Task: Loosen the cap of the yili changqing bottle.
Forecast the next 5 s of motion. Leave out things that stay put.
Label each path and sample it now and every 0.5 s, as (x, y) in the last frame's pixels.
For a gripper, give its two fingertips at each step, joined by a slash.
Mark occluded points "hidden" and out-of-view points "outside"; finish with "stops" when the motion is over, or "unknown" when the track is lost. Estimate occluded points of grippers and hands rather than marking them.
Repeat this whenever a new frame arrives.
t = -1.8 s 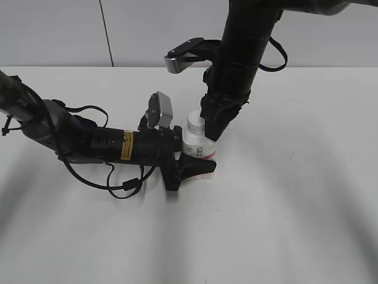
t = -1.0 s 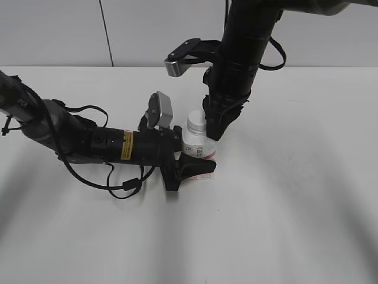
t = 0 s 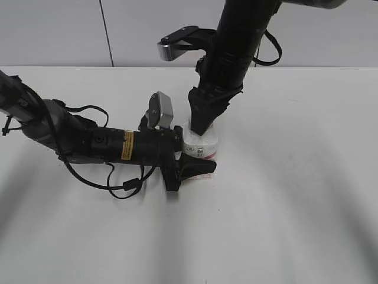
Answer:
white bottle cap: (201, 120) (201, 120) (201, 120) (201, 120) (201, 120) (201, 120) (201, 120) (201, 120) (202, 120) (200, 112) (210, 96)
robot's right gripper: (197, 132)/(207, 118) (196, 122)/(214, 112) (191, 119)/(212, 112) (184, 117)/(208, 115) (190, 116)/(214, 114) (188, 116)/(215, 114) (187, 119)/(214, 117) (185, 123)/(212, 121) (188, 123)/(209, 121) (185, 111)/(205, 110) (194, 101)/(214, 99)

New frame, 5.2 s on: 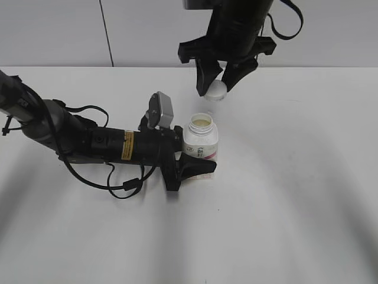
white bottle cap: (215, 91) (267, 97) (325, 140) (320, 158) (322, 161) (323, 164) (321, 167) (319, 167) (318, 168) stops
robot's right gripper: (201, 95)/(221, 91) (254, 100)/(275, 97) (309, 141)/(331, 140) (307, 159)/(328, 159) (310, 160)/(331, 161) (311, 164)/(332, 166) (308, 165)/(329, 168) (308, 164)/(329, 168) (307, 165)/(330, 169) (306, 166)/(333, 171) (307, 167)/(334, 172)

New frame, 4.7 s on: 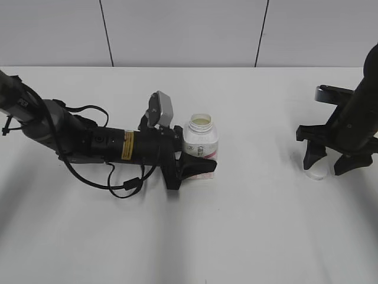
robot's left gripper: (213, 153)/(218, 168) (212, 151)/(218, 168) (215, 140)/(220, 158) (220, 119)/(225, 136) (198, 75)/(209, 90) (102, 12)/(128, 19) (30, 73)/(62, 76) (16, 106)/(49, 103) outside/(15, 111) outside outside
robot's right gripper: (307, 168)/(334, 173) (307, 167)/(334, 172) (308, 166)/(335, 171) (312, 150)/(342, 155) (315, 122)/(345, 126) (317, 120)/(347, 124) (318, 119)/(348, 122) (319, 117)/(349, 120) (347, 90)/(377, 93) outside outside

